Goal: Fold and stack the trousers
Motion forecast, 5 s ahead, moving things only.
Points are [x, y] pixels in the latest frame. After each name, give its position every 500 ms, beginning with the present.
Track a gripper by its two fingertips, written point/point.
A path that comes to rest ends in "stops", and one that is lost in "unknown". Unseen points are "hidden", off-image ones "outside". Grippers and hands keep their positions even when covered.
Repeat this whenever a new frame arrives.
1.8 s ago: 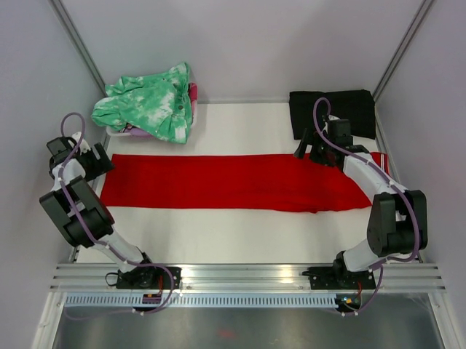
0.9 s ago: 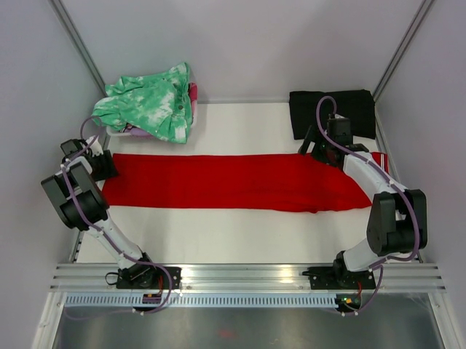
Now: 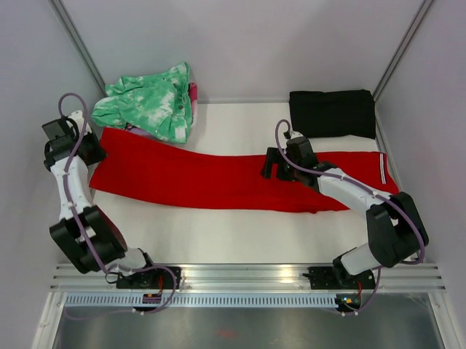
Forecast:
red trousers: [242, 177] [279, 180] [289, 182] [293, 182] [295, 182] [295, 182] [291, 181] [285, 180] [234, 173] [242, 173] [261, 177]
robot's left gripper: [107, 154]/[107, 154] [186, 149]/[186, 149] [241, 165]/[241, 165] [261, 170]/[261, 170] [268, 172]/[276, 170] [204, 164]/[226, 155] [190, 186]/[202, 182] [189, 180]/[189, 180] [136, 150]/[136, 150] [208, 143]/[208, 143] [279, 159]/[279, 159]
robot's right gripper: [262, 173]/[283, 174] [269, 168]/[291, 173] [313, 158]/[335, 169] [317, 162]/[339, 172] [319, 162]/[341, 173] [317, 167]/[340, 175] [310, 168]/[332, 176] [298, 175]/[320, 182] [282, 173]/[304, 178] [315, 156]/[337, 167] [342, 150]/[362, 165]

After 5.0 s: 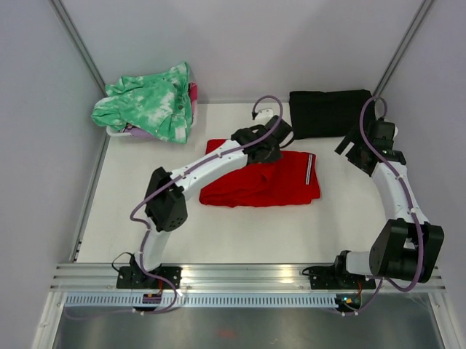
red trousers: [260, 177] [269, 177] [273, 177] [275, 177] [275, 177] [275, 177] [275, 173] [296, 110] [322, 109] [330, 106] [333, 112]
robot's left gripper: [273, 156]/[273, 156] [298, 175]/[298, 175] [308, 173]/[323, 171] [200, 168]/[218, 159] [215, 189]/[230, 184] [229, 184]/[238, 181] [237, 184]/[237, 184] [255, 117]/[255, 117] [288, 114]/[288, 114] [292, 113]/[292, 113] [279, 109]/[294, 101]
robot's right gripper: [339, 151]/[359, 165] [343, 145]/[362, 160] [340, 149]/[358, 164] [306, 163]/[326, 171] [309, 171]/[329, 177] [306, 171]/[327, 175] [312, 175]/[312, 175] [334, 100]/[334, 100] [365, 96]/[365, 96] [368, 100]/[368, 100] [375, 88]/[393, 96]

